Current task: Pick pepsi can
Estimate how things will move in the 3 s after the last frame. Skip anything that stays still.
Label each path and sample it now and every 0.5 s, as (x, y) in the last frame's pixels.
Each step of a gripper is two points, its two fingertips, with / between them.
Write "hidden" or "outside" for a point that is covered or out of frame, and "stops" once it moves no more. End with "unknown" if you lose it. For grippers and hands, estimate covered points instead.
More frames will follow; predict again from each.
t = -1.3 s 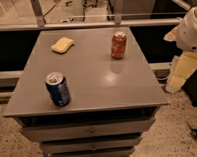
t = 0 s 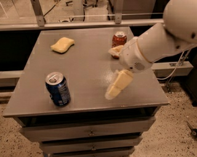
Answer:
blue pepsi can: (58, 89) (58, 89) (58, 89) (58, 89) (58, 88) (60, 80) (63, 61)
robot gripper: (110, 51)/(108, 97) (89, 55)/(87, 99) (73, 61)/(70, 104) (62, 67)/(60, 107) (58, 73)/(54, 102) (59, 70)/(53, 90) (63, 51)/(57, 71)

